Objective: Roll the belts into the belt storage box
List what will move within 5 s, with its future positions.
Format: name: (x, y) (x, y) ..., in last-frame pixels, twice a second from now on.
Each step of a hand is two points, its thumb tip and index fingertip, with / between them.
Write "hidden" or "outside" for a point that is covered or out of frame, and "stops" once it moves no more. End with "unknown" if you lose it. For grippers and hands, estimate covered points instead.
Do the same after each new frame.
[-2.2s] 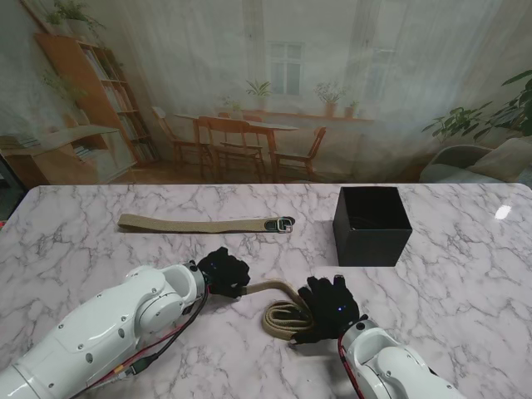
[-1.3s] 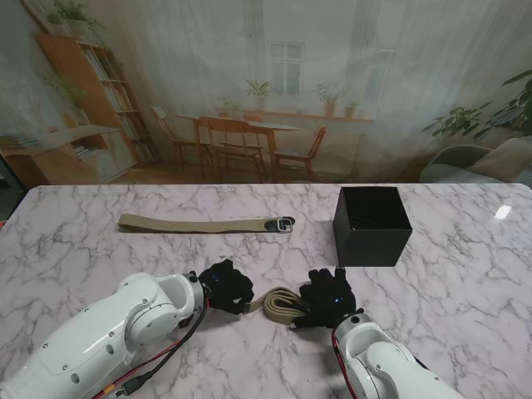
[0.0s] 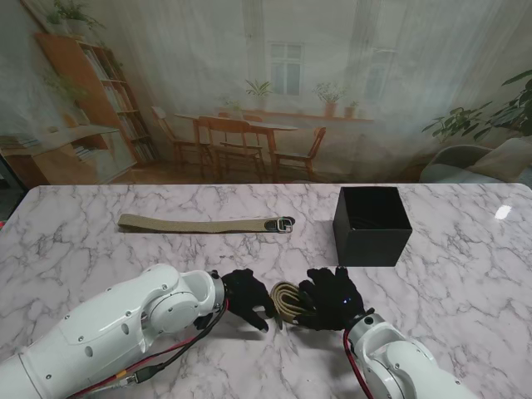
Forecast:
khaki woven belt: (294, 303) (299, 302) (302, 302) (306, 302) (311, 302) (314, 298) (318, 289) (332, 256) (353, 202) (369, 191) (364, 200)
left robot hand: (266, 330)/(273, 315) (267, 329)/(275, 313) (269, 328)/(279, 311) (269, 329)/(280, 311) (261, 330)/(271, 311) (250, 322)/(260, 302) (241, 302)/(249, 280) (222, 287)/(228, 266) (195, 274)/(197, 256) (185, 278)/(185, 260) (182, 282)/(181, 263)
right robot hand: (295, 320)/(301, 284) (285, 321)/(297, 277) (276, 322)/(290, 277) (281, 320)/(291, 278) (295, 318)/(295, 277) (304, 313)/(296, 275) (311, 303)/(298, 269) (327, 270)/(311, 238) (351, 216)/(333, 185) (367, 204)/(349, 176) (363, 211)/(344, 184)

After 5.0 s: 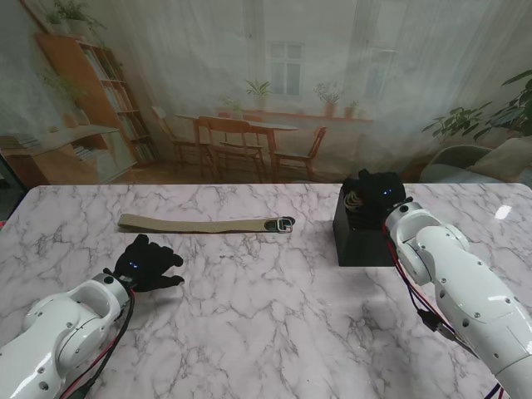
khaki woven belt: (364, 200) (363, 205) (367, 223) stops
left robot hand: (182, 282)/(181, 263) (183, 282)/(182, 263) (185, 283)/(185, 263) (182, 275)/(181, 257) (181, 268)/(180, 250) (163, 254)/(169, 228) (153, 237)/(158, 208) (147, 232)/(152, 205) (140, 236)/(145, 209) (132, 239)/(137, 215) (125, 240)/(132, 223)
right robot hand: (363, 211)/(344, 185) (360, 214)/(347, 188) (357, 204)/(355, 179) (353, 197)/(346, 170) (327, 241)/(326, 218) (325, 253)/(325, 232) (328, 253)/(329, 232) stops

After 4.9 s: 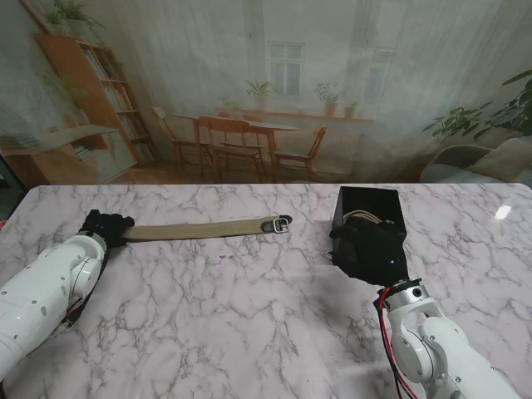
khaki woven belt: (201, 230) (199, 234) (205, 242) (216, 244) (225, 252) (229, 260) (229, 263) (235, 269) (243, 275) (247, 280) (232, 287)
left robot hand: (126, 240)/(133, 223) (125, 243)/(134, 225) (136, 253)/(147, 238) (164, 266)/(176, 251) (196, 277)/(207, 260) (202, 282)/(214, 264) (195, 284)/(206, 266) (192, 289)/(203, 271) (191, 288)/(200, 272) (162, 279)/(170, 264) (140, 271)/(149, 257)
right robot hand: (330, 254)/(330, 234) (327, 256)/(327, 236) (316, 267)/(315, 244) (272, 297)/(272, 254) (237, 302)/(238, 254) (234, 304)/(233, 267) (246, 297)/(243, 271) (276, 298)/(270, 276) (316, 291)/(306, 271) (355, 284)/(344, 264) (342, 281)/(330, 261)

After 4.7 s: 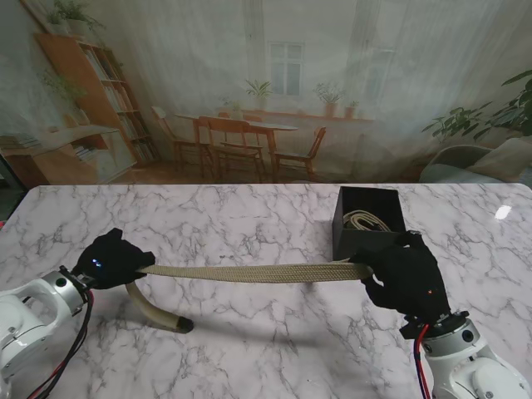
khaki woven belt: (246, 281) (221, 291) (208, 303) (203, 316) (200, 321) (199, 321) (200, 317) (202, 322) (204, 332) (205, 333) (209, 312)
left robot hand: (145, 273)/(154, 259) (136, 269)/(145, 254) (131, 270)/(140, 256) (124, 274)/(132, 261) (117, 275)/(126, 262) (116, 274)/(124, 261) (112, 275)/(120, 262) (108, 274)/(116, 261) (104, 273)/(113, 259) (102, 272)/(110, 259) (92, 271)/(100, 259)
right robot hand: (363, 281)/(352, 260) (325, 280)/(312, 261) (294, 295)/(285, 276) (285, 311)/(279, 289) (299, 322)/(284, 300) (302, 335)/(284, 317) (304, 333)/(294, 321) (318, 324)/(308, 313) (335, 318)/(322, 304) (345, 331)/(333, 319) (355, 322)/(348, 313)

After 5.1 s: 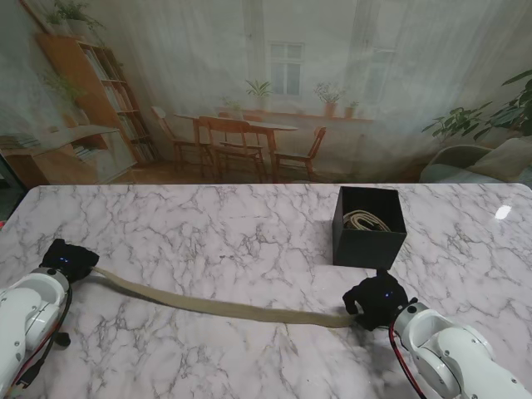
khaki woven belt: (210, 307) (202, 304) (199, 327) (198, 335) stops
left robot hand: (90, 271)/(98, 259) (70, 275)/(77, 264) (89, 275)/(96, 264) (103, 273)/(109, 259) (101, 267)/(103, 246) (147, 256)/(147, 235) (177, 263)/(176, 244) stops
right robot hand: (357, 319)/(351, 311) (358, 317)/(351, 309) (338, 313)/(332, 305) (333, 317)/(324, 311) (343, 306)/(332, 293) (340, 313)/(330, 299) (338, 316)/(335, 308) (335, 309)/(333, 298) (365, 302)/(349, 293) (368, 307)/(356, 298) (355, 312)/(353, 303)

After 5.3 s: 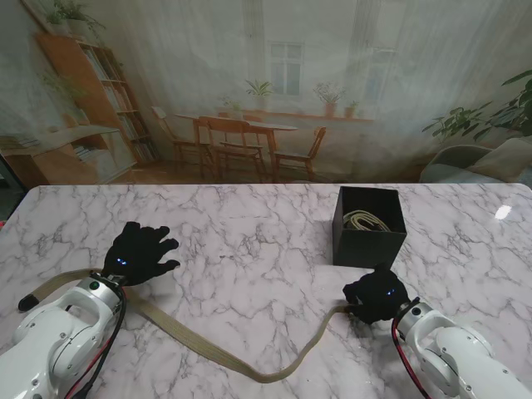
khaki woven belt: (198, 335) (198, 329) (198, 331) (198, 331) (195, 327) (193, 324) (190, 317) (188, 308) (191, 302) stops
right robot hand: (349, 309)/(349, 299) (346, 299)/(328, 289) (343, 310)/(332, 297) (340, 318)/(335, 304) (339, 315)/(333, 299) (337, 313)/(331, 295) (334, 307)/(324, 294) (331, 310)/(320, 300) (336, 322)/(330, 308) (339, 324)/(331, 313) (337, 328)/(329, 318)

